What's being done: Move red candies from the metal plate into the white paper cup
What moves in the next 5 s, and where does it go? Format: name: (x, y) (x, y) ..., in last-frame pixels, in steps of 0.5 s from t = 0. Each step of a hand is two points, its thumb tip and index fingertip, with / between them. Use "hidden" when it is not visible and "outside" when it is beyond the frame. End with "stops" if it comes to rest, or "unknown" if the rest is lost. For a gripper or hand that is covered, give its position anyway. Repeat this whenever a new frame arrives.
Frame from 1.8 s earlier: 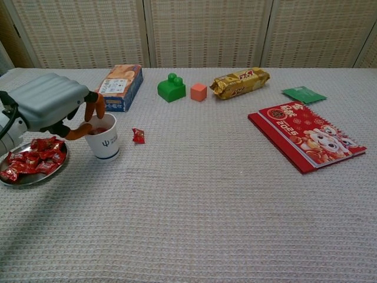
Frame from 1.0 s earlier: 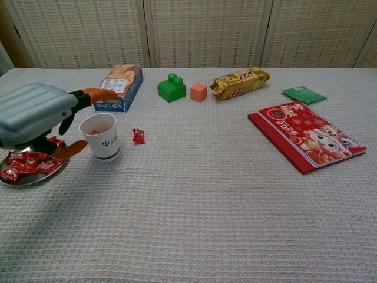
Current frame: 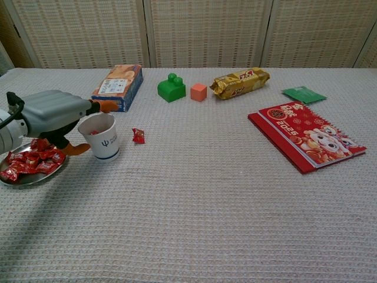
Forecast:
white paper cup: (100, 137) (97, 135) (86, 121) (86, 117) stops
red wrapped candy: (138, 136) (138, 136) (138, 136) (138, 136) (138, 136) (138, 136) (138, 136) (138, 136) (140, 138) (139, 141) (130, 130)
robot hand with orange fingertips: (89, 146)/(117, 108) (89, 139)/(110, 111) (80, 123)/(97, 100) (82, 122)/(102, 89) (91, 119)/(114, 82) (118, 143)/(140, 108) (122, 145)/(142, 113) (130, 145)/(147, 117) (136, 146)/(148, 125) (137, 144)/(140, 137) (128, 133)/(133, 124)

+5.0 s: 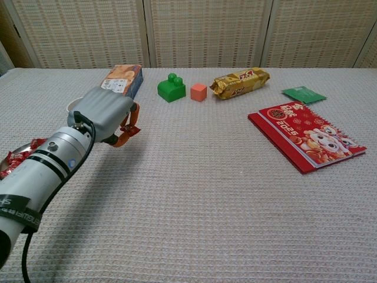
red wrapped candy: (130, 130) (86, 102) (85, 110) stops
red wrapped candy: hidden (46, 167) (46, 167) (46, 167) (46, 167) (46, 167) (48, 169) (48, 169) (46, 167) (44, 156) (51, 128)
red wrapped candy: hidden (47, 153) (47, 153) (47, 153) (47, 153) (47, 153) (43, 153) (34, 157) (24, 174) (8, 235) (8, 235)
robot hand with orange fingertips: (128, 133)/(133, 124) (84, 106)/(89, 97) (77, 110)/(90, 84) (47, 132)/(66, 97) (29, 163)/(51, 126) (35, 165)/(50, 146) (37, 167)/(53, 150) (37, 165)/(47, 154) (38, 159)/(45, 154) (35, 146)/(41, 142) (42, 121)/(47, 117)

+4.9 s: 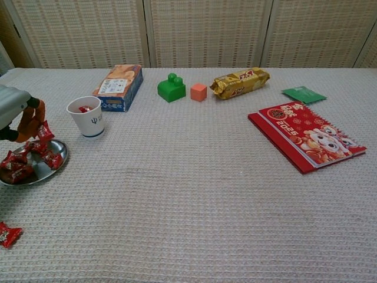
red wrapped candy: (44, 132) (78, 110) (95, 97) (93, 100) (91, 99) stops
red wrapped candy: (8, 235) (8, 235) (8, 235) (8, 235) (8, 235) (8, 235) (8, 235) (8, 235) (7, 235) (5, 237) (8, 194)
robot hand with orange fingertips: (35, 125)/(40, 121) (70, 103)/(74, 99) (87, 90)/(90, 86) (86, 92)/(89, 89) (84, 96)/(93, 85) (81, 96)/(94, 77) (61, 113)/(77, 81) (23, 195)/(41, 158) (0, 245)/(13, 214) (0, 244)/(3, 229) (0, 199)/(4, 186)

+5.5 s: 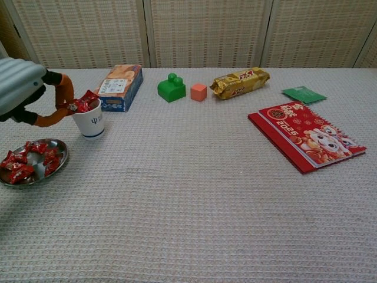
red wrapped candy: (75, 107) (92, 103) (117, 131) (120, 138) hidden (116, 137) (113, 138) (110, 119) (82, 85) (88, 98) (86, 99)
robot hand with orange fingertips: (66, 111)/(69, 102) (84, 101)/(88, 93) (84, 96)/(93, 83) (100, 124)/(118, 103) (133, 145)/(153, 121) (120, 145)/(136, 126) (115, 144)/(122, 134) (111, 125)/(116, 116) (81, 92)/(86, 84) (84, 107)/(94, 97) (78, 108)/(92, 89)

